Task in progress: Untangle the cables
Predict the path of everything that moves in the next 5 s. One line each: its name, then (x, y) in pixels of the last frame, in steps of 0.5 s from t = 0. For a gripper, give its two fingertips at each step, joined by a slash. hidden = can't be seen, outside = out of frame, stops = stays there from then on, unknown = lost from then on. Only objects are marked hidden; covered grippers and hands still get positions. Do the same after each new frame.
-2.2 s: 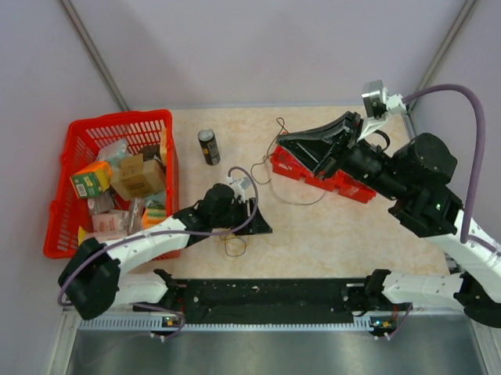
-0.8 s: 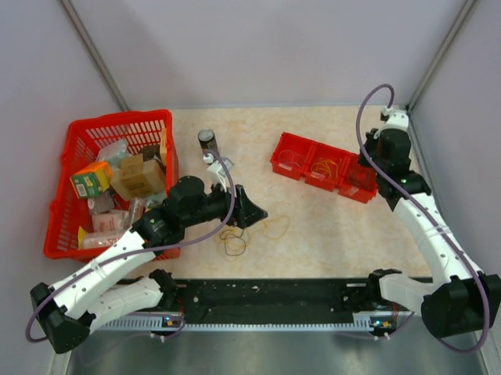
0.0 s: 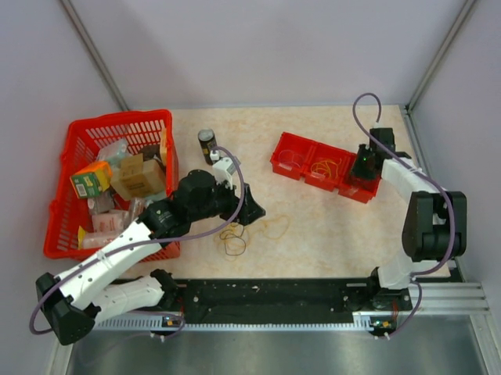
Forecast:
robot's left gripper: (246, 205)/(264, 212) (245, 205)/(265, 212) (243, 210)/(262, 216) (244, 212)/(263, 218) (246, 213)/(264, 219) (246, 213)/(264, 219) (246, 213)/(264, 219) (248, 215)/(266, 221) (232, 212)/(251, 215) (233, 218)/(251, 219) (236, 218)/(250, 219)
robot's right gripper: (350, 174)/(355, 175) (346, 159)/(368, 164) (374, 172)/(383, 182) (379, 172)/(383, 179) (380, 174)/(383, 178) (382, 173)/(382, 173) (364, 162)/(364, 162) (352, 167)/(366, 175) (274, 205)/(289, 206) (254, 224)/(264, 227) (252, 224)/(259, 227)

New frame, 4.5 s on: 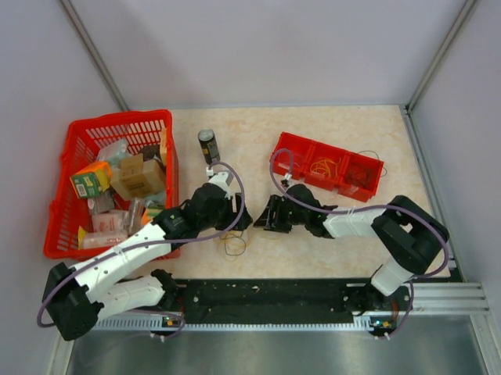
thin dark brown cable: (233, 242) (233, 242) (242, 236) (310, 212) (308, 218) (281, 234) (288, 246) stops
thin yellow cable: (263, 229) (263, 229) (257, 223) (306, 186) (300, 182) (282, 183) (331, 131) (346, 136) (333, 133) (358, 107) (327, 116)
thin yellow cable: (233, 236) (233, 236) (243, 231) (311, 206) (306, 210) (275, 225) (276, 238) stops
thin yellow cable: (233, 238) (233, 238) (243, 234) (311, 214) (305, 220) (274, 235) (279, 249) stops
robot's left gripper: (233, 219)/(251, 220) (236, 218)/(250, 219) (245, 224)/(251, 223) (243, 224)/(246, 224) (249, 203)/(265, 208) (265, 204)/(282, 205) (259, 222)/(274, 221) (247, 211)/(265, 213) (246, 215)/(264, 218) stops
robot's right gripper: (254, 224)/(263, 227) (252, 224)/(259, 227) (266, 218)/(266, 218) (309, 161)/(309, 161) (279, 164)/(279, 164) (271, 162)/(271, 162) (347, 112)/(347, 112) (339, 109)/(339, 109) (348, 94)/(348, 94) (354, 59)/(354, 59) (343, 63)/(343, 63)

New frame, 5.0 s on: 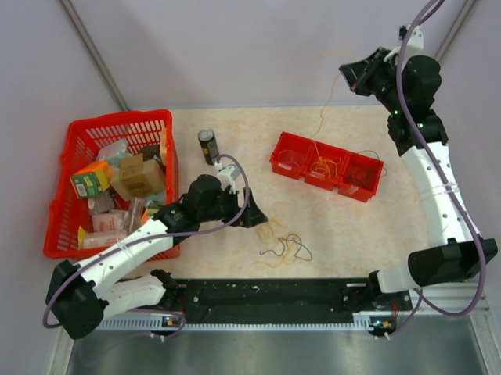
thin yellow cable: (325, 117) (325, 135) (325, 152) (325, 165) (331, 167) (332, 170) (330, 170) (328, 167) stops
robot's left gripper: (248, 216)/(266, 219) (249, 216)/(266, 219) (252, 221)/(269, 223) (251, 222)/(268, 226) (250, 222)/(269, 227) (251, 222)/(269, 226) (251, 222)/(269, 227) (252, 222)/(270, 226) (252, 222)/(270, 227) (253, 224)/(271, 228) (255, 212)/(273, 219)
robot's right gripper: (342, 67)/(342, 67) (338, 123)/(338, 123) (329, 166)/(329, 166) (337, 140)/(338, 140) (339, 131)/(339, 131) (324, 162)/(324, 162) (312, 167)/(312, 167) (321, 164)/(321, 164) (317, 154)/(318, 154) (323, 141)/(344, 145) (294, 186)/(308, 187)

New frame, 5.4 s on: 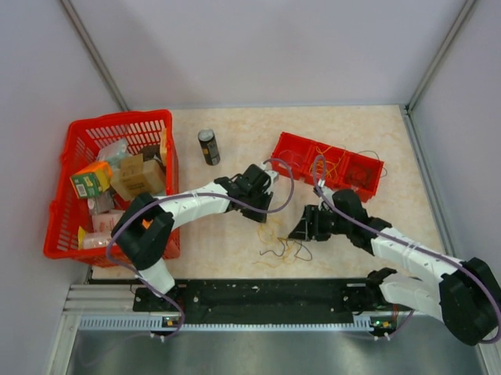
thin dark brown cable: (288, 247) (263, 235) (238, 223) (222, 216) stops
thin yellow cable: (276, 239) (267, 222) (258, 204) (254, 194) (264, 198) (276, 203) (289, 190) (303, 172) (316, 162) (326, 164) (326, 163)
thin yellow cable: (279, 250) (275, 242) (272, 234) (267, 228) (268, 231) (276, 231) (284, 234) (293, 239) (296, 234) (295, 229) (294, 229)
robot's left gripper: (262, 219)/(265, 221) (255, 186)/(255, 186) (221, 167)/(221, 167) (248, 190)/(248, 190) (251, 189)/(251, 189) (246, 202)/(260, 205) (257, 217)/(274, 218) (264, 229)/(272, 228) (253, 228)/(261, 228) (252, 221)/(266, 223) (256, 219)/(272, 221)
robot's right gripper: (289, 236)/(299, 235) (285, 235)/(291, 236) (279, 224)/(293, 223) (267, 209)/(274, 199) (255, 222)/(255, 222) (267, 215)/(267, 215) (267, 208)/(267, 208) (274, 198)/(274, 198) (339, 155)/(339, 154) (319, 131)/(319, 131) (319, 154)/(319, 154)

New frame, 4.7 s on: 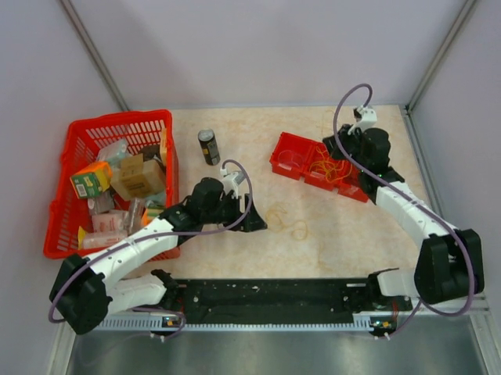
thin yellow cable: (329, 166) (325, 162) (318, 161) (319, 162) (320, 162) (323, 163) (323, 163) (323, 163) (322, 164) (321, 167) (317, 167)
thin yellow cable: (294, 229) (294, 229) (294, 229) (295, 230) (295, 234) (290, 239) (283, 238) (302, 207) (329, 164) (325, 169) (322, 170)
robot's left gripper: (252, 224)/(266, 225) (262, 215)/(278, 217) (270, 217)/(273, 217) (271, 211)/(271, 211) (278, 229)/(286, 230) (245, 213)/(262, 216) (229, 205)/(246, 210) (228, 206)/(246, 210) (228, 204)/(245, 208) (234, 206)/(253, 210) (222, 198)/(248, 201)
robot's right gripper: (324, 139)/(324, 139) (318, 161)/(318, 161) (318, 169)/(333, 174) (305, 218)/(323, 219) (300, 240)/(317, 247) (281, 222)/(301, 228) (274, 230)/(284, 228) (301, 189)/(301, 189) (331, 125)/(331, 125) (321, 163)/(321, 163) (313, 161)/(329, 163)

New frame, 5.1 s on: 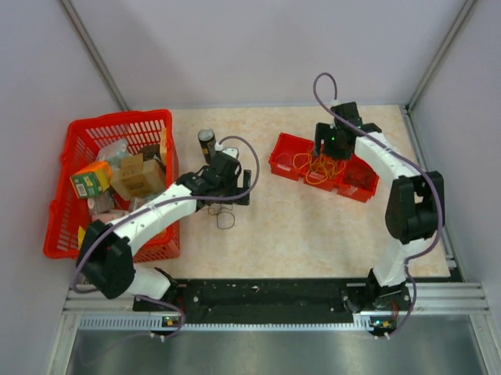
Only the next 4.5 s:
thin dark brown cable: (222, 216) (222, 216) (222, 217) (222, 218) (222, 217) (221, 215) (226, 216) (248, 219) (269, 214) (285, 204)
thin yellow cable: (316, 167) (318, 168) (321, 167) (323, 166) (325, 165) stops
robot's left gripper: (221, 197)/(247, 199) (225, 206)/(247, 208) (241, 223)/(241, 223) (249, 223)/(249, 223) (242, 215)/(247, 216) (218, 196)/(244, 196) (218, 210)/(238, 209) (246, 221)/(246, 221) (264, 218)/(264, 218) (255, 214)/(269, 213)
robot's right gripper: (314, 156)/(332, 158) (311, 168)/(329, 169) (314, 171)/(324, 171) (326, 159)/(326, 159) (329, 153)/(329, 153) (317, 166)/(326, 167) (313, 163)/(334, 162) (289, 229)/(305, 223) (264, 230)/(275, 216) (262, 221)/(262, 220)

